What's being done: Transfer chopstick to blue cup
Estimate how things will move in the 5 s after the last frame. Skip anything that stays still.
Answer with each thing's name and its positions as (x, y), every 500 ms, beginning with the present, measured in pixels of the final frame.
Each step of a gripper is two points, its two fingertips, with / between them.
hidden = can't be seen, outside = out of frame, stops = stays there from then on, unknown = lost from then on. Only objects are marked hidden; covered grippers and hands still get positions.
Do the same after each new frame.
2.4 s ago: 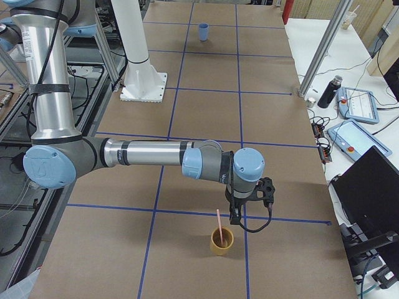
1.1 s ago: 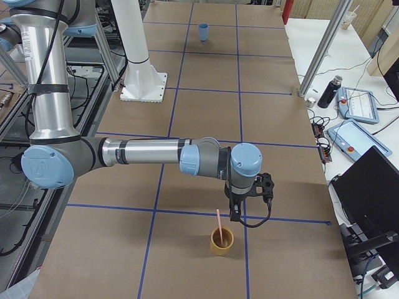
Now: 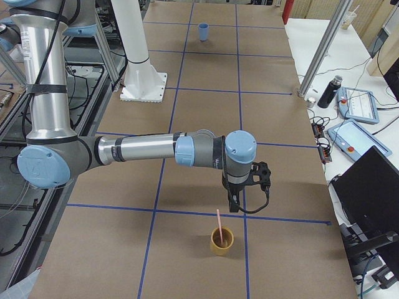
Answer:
blue cup: (203, 32) (203, 32) (203, 32) (203, 32) (203, 32) (203, 32) (204, 32) (216, 36) (227, 40) (232, 49) (232, 62)
robot's left gripper: (226, 1)/(227, 4) (211, 8)/(211, 11) (205, 15)/(206, 19) (207, 20)/(207, 24) (205, 24)/(205, 28) (203, 26)/(203, 30) (203, 29)/(203, 30) (204, 28)/(204, 29) (221, 34)/(221, 34) (231, 46)/(231, 47) (235, 64)/(235, 64)
robot's right gripper: (231, 185)/(232, 208) (228, 188)/(230, 211) (227, 189)/(229, 212) (228, 188)/(230, 211) (229, 187)/(231, 210) (229, 187)/(231, 210) (229, 187)/(230, 210) (229, 186)/(231, 208) (230, 182)/(233, 204) (231, 180)/(234, 202) (232, 178)/(235, 200)

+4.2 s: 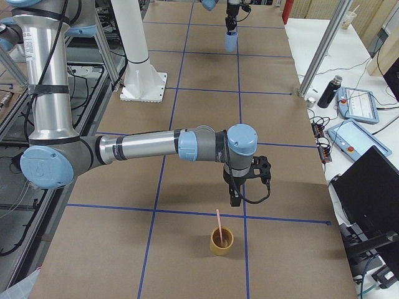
blue cup: (231, 42) (232, 54) (233, 67) (233, 80) (231, 84) stops
robot's left gripper: (227, 37)/(227, 38) (232, 54)/(233, 54) (234, 69)/(234, 69) (230, 76)/(230, 76) (228, 78)/(228, 79) (227, 74)/(230, 77) (232, 55)/(236, 61) (234, 46)/(238, 52) (234, 42)/(239, 48) (234, 38)/(238, 44) (234, 38)/(238, 43)
robot's right gripper: (231, 181)/(234, 203) (232, 179)/(235, 201) (232, 177)/(235, 199) (232, 176)/(235, 198) (232, 176)/(235, 198) (232, 176)/(235, 197) (229, 179)/(233, 201) (223, 200)/(224, 224) (232, 204)/(226, 228) (231, 204)/(218, 225) (229, 206)/(214, 225)

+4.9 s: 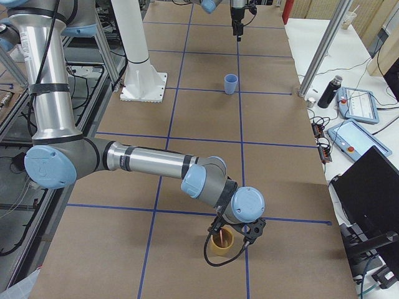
pink chopstick: (220, 229) (220, 229) (220, 229) (219, 229) (219, 230) hidden hidden (218, 230) (214, 218) (233, 180) (254, 136)
robot's left gripper: (234, 38)/(238, 43) (235, 37)/(239, 42) (234, 34)/(238, 40) (233, 34)/(237, 39) (234, 34)/(237, 39) (234, 33)/(237, 39) (234, 33)/(237, 39) (233, 33)/(237, 38) (233, 33)/(236, 38) (231, 32)/(235, 38) (236, 24)/(238, 29)
robot's right gripper: (229, 206)/(215, 226) (227, 207)/(213, 223) (222, 210)/(215, 219) (219, 212)/(215, 217) (213, 214)/(209, 218) (206, 220)/(203, 222) (207, 220)/(205, 222) (207, 212)/(205, 214) (200, 194)/(198, 196) (206, 164)/(204, 165) (241, 114)/(240, 115)

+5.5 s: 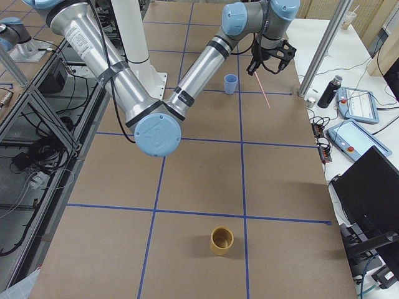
pink chopstick: (262, 89) (249, 77) (236, 65) (229, 62) (228, 68) hidden hidden hidden hidden (225, 77) (225, 77)
robot's left gripper: (244, 11)/(245, 17) (246, 8)/(247, 15) (245, 8)/(246, 15) (247, 7)/(247, 14) (246, 7)/(247, 15) (246, 8)/(247, 15) (247, 7)/(248, 14) (247, 6)/(248, 13) (243, 4)/(244, 11) outside/(238, 6) outside
robot's right gripper: (251, 74)/(250, 76) (241, 53)/(240, 54) (225, 44)/(224, 46) (221, 48)/(220, 49) (219, 53)/(219, 54) (222, 60)/(221, 62) (227, 59)/(223, 66) (239, 69)/(236, 83) (250, 106)/(254, 121) (238, 161)/(246, 180) (221, 186)/(228, 208)

